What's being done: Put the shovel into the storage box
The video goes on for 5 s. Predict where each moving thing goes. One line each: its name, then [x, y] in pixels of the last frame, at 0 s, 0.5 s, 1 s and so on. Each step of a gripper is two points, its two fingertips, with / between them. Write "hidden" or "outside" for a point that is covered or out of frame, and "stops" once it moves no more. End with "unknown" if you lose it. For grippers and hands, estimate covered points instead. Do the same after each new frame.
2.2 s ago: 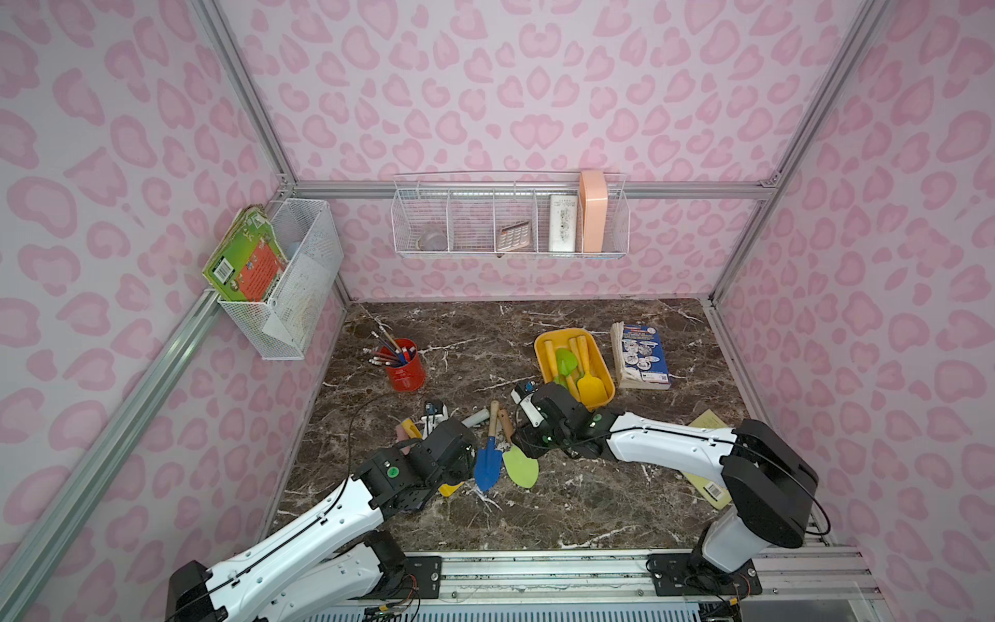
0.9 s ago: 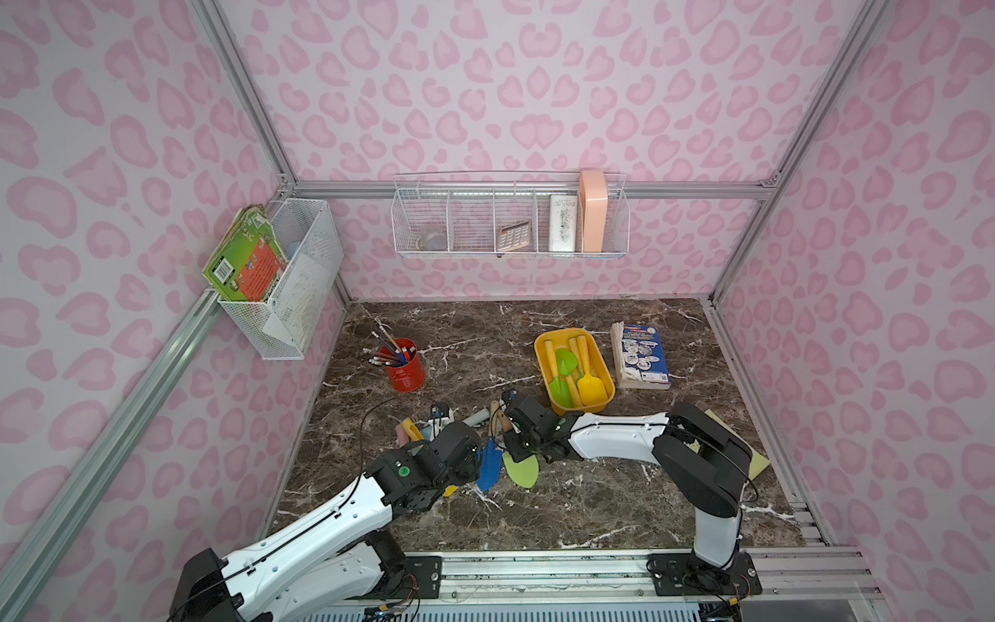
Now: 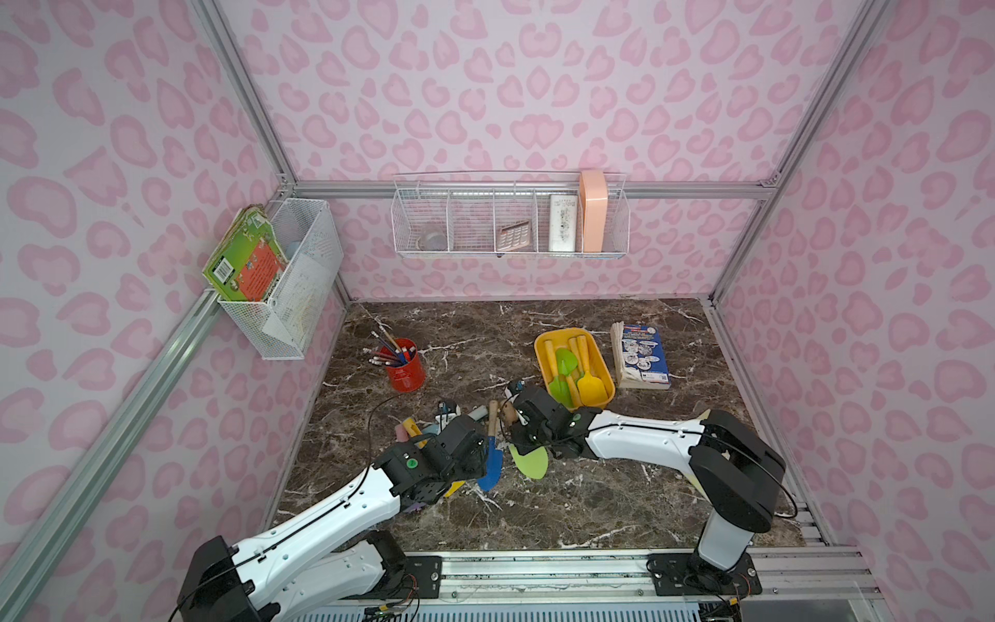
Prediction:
light green shovel with wooden handle: [525, 445] [544, 421] [571, 384] [583, 366] [587, 362] [586, 365] stops
robot's left gripper: [453, 458]/[482, 454] [484, 449]/[511, 447] [515, 435]/[541, 435] [514, 436]/[540, 436] [514, 438]/[541, 438] [514, 439]/[540, 439] [513, 439]/[539, 439] [511, 438]/[537, 438] [497, 436]/[524, 436] [474, 437]/[500, 437] [471, 440]/[496, 440]
robot's right gripper: [512, 431]/[519, 427] [528, 408]/[535, 405] [562, 367]/[569, 365] [580, 349]/[587, 348] [578, 351]/[585, 350] [578, 354]/[585, 352] [579, 357]/[585, 355] [579, 354]/[591, 351] [574, 354]/[588, 351] [555, 398]/[568, 391] [547, 437]/[557, 427]

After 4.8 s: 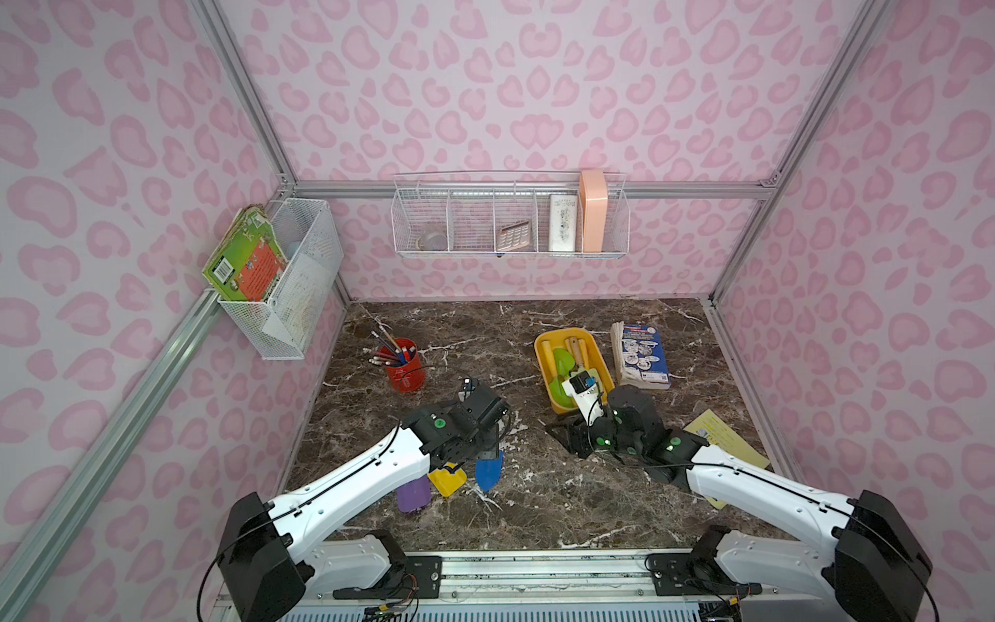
blue shovel with wooden handle: [490, 451] [490, 451] [490, 451] [490, 451] [490, 451] [493, 447] [506, 438] [518, 433] [522, 432] [526, 424] [551, 386]
robot's left gripper: [466, 442]/[493, 442] [477, 439]/[499, 439] [484, 439]/[502, 439] [481, 439]/[499, 438] [486, 440]/[499, 439] [491, 439]/[496, 438] [500, 424]/[507, 423] [519, 417]/[526, 416] [522, 416]/[530, 415] [521, 411]/[529, 409] [500, 405]/[518, 403]
robot's right gripper: [546, 428]/[557, 419] [556, 444]/[566, 435] [560, 446]/[571, 438] [558, 447]/[569, 439] [558, 447]/[568, 439] [558, 448]/[571, 440] [552, 447]/[565, 438] [539, 435]/[549, 427] [528, 437]/[533, 432] [532, 426]/[532, 425] [563, 385]/[564, 385]

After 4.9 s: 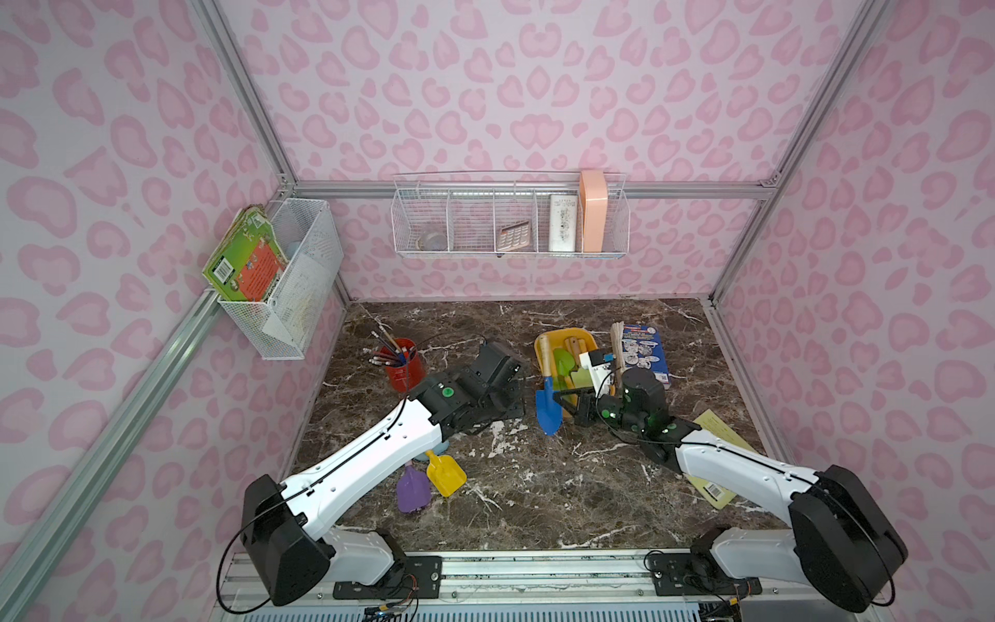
blue shovel with wooden handle: [547, 390] [564, 369] [565, 369] [562, 374] stops
yellow shovel: [435, 462] [435, 462] [435, 462] [435, 462] [435, 462] [435, 462] [435, 462] [435, 462] [435, 462] [437, 460] [450, 447]
robot's left gripper: [506, 403]/[524, 400] [482, 425]/[501, 422] [480, 430]/[498, 426] [480, 431]/[498, 428] [463, 434]/[485, 429] [442, 444]/[463, 438] [412, 449]/[432, 440] [407, 447]/[425, 437] [411, 448]/[428, 438] [417, 448]/[426, 443] [426, 431]/[434, 427]
robot's right gripper: [554, 395]/[555, 395] [581, 360]/[582, 360] [570, 374]/[570, 374] [570, 372]/[577, 372] [569, 372]/[577, 372] [549, 406]/[557, 402] [545, 433]/[552, 428] stops

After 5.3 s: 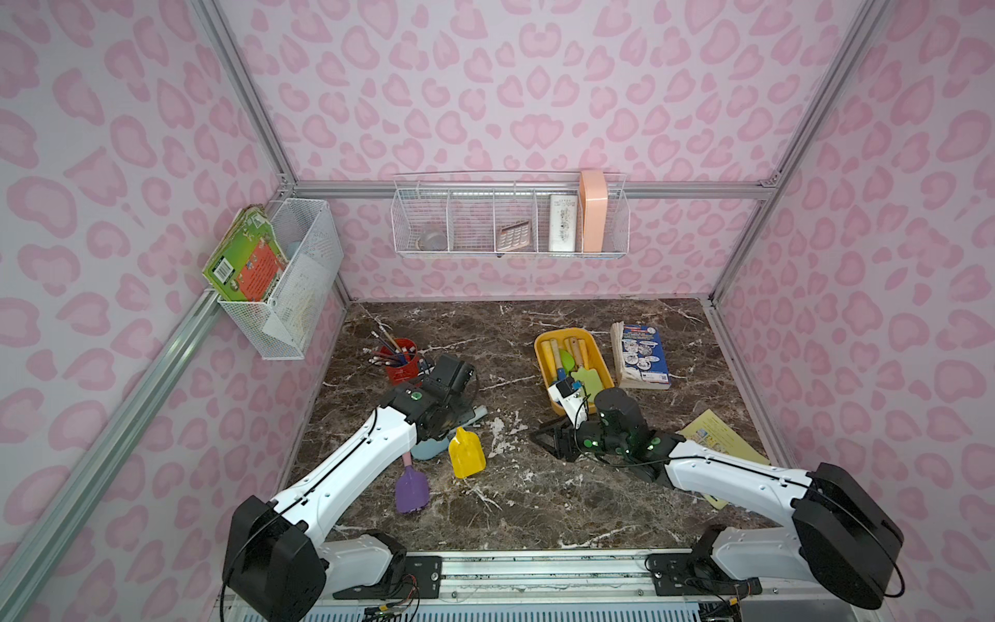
yellow shovel: [459, 439] [486, 429] [495, 422] [504, 413] [529, 387] [560, 366] [562, 374] stops
robot's left gripper: [450, 415]/[459, 411] [482, 405]/[491, 402] [488, 400]/[497, 397] [487, 400]/[498, 396] [479, 393]/[502, 386] [467, 418]/[490, 411] [464, 421]/[487, 414] [463, 423]/[486, 415] [450, 423]/[475, 415] [418, 440]/[444, 429] [392, 457]/[417, 443]
robot's right gripper: [530, 437]/[540, 429] [516, 441]/[523, 433] [510, 442]/[514, 437] [514, 433]/[515, 432] [541, 403]/[542, 403] [579, 376]/[580, 376] [574, 389]/[575, 389] [568, 393]/[575, 393] [572, 384]/[580, 384] [562, 397]/[571, 395] [545, 427]/[552, 423]

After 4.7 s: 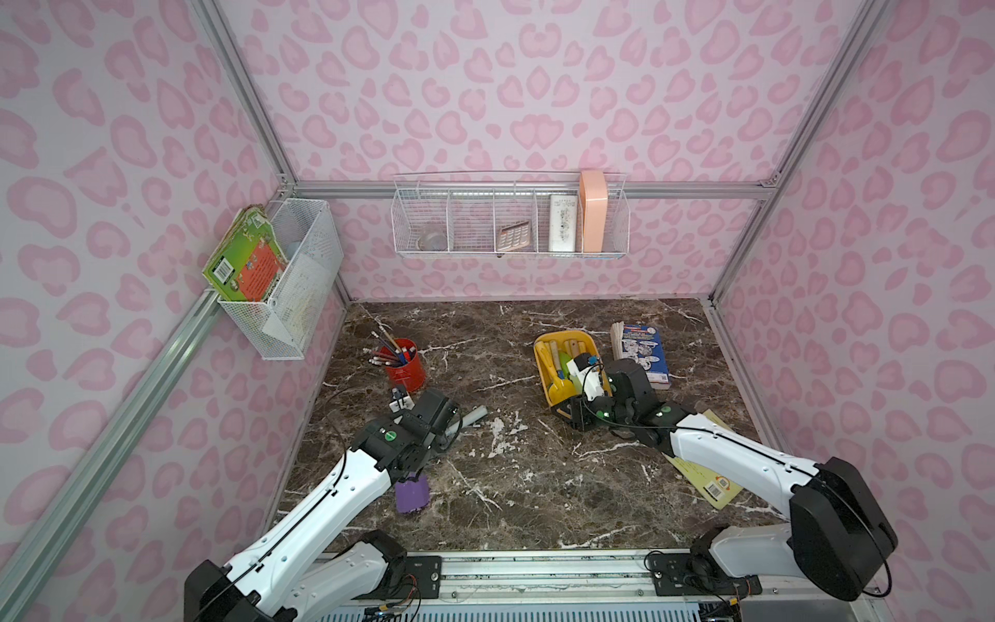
purple shovel with pink handle: [409, 474] [409, 474] [409, 474] [411, 473] [415, 467] [417, 457] [461, 431] [504, 411] [513, 406] [524, 403] [558, 380]
robot's left gripper: [408, 447]/[435, 435] [391, 459]/[414, 446] [395, 468]/[413, 457] [401, 466]/[413, 459] [405, 462]/[411, 459] [407, 449]/[414, 445] [461, 416]/[469, 414] [499, 396]/[506, 394] [510, 393]/[517, 391] [519, 391]/[526, 389] [523, 380]/[547, 373]
robot's right gripper: [552, 410]/[560, 407] [546, 435]/[554, 431] [547, 436]/[555, 432] [547, 434]/[555, 430] [546, 432]/[553, 428] [541, 432]/[550, 427] [530, 427]/[540, 422] [530, 433]/[538, 428] [523, 430]/[529, 428] [537, 424]/[538, 424] [563, 407]/[563, 408]

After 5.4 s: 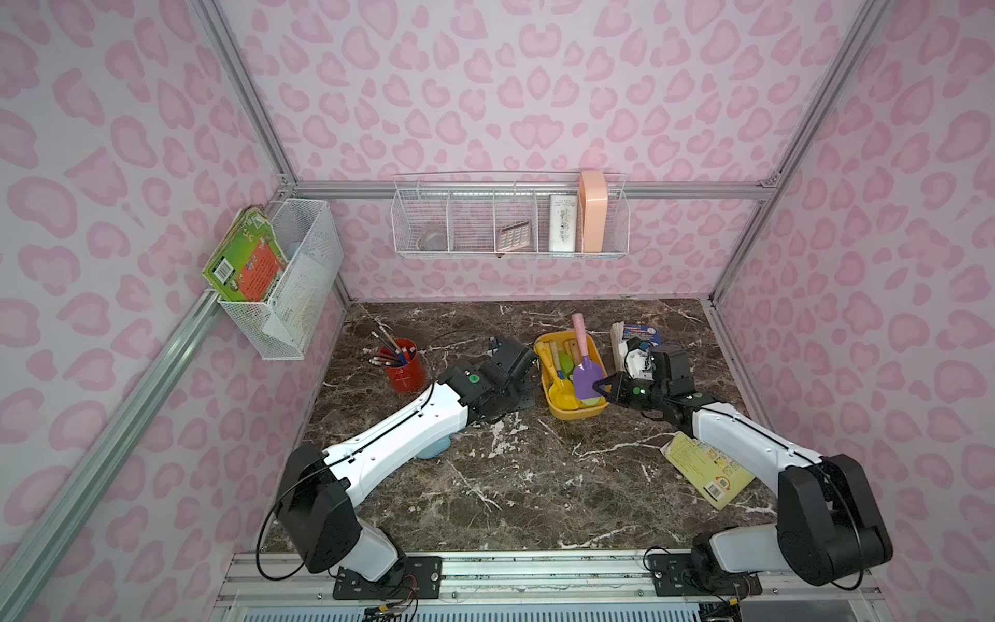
light blue shovel: [446, 434] [446, 434] [446, 434] [446, 434] [446, 434] [446, 434] [446, 434] [446, 434] [451, 439] [459, 446] [468, 453]
robot's left gripper: [509, 398]/[533, 393] [504, 404]/[527, 398] [502, 406]/[524, 400] [501, 406]/[523, 400] [475, 411]/[499, 404] [440, 416]/[470, 409] [447, 417]/[475, 413] [457, 423]/[483, 421] [462, 429]/[484, 427] [466, 435]/[489, 436] [472, 438]/[484, 439]
robot's right gripper: [594, 385]/[595, 386] [596, 385]/[597, 385] [595, 391]/[597, 392] [597, 385]/[603, 387] [585, 389]/[594, 389] [576, 409]/[587, 406] [585, 426]/[596, 422] stops

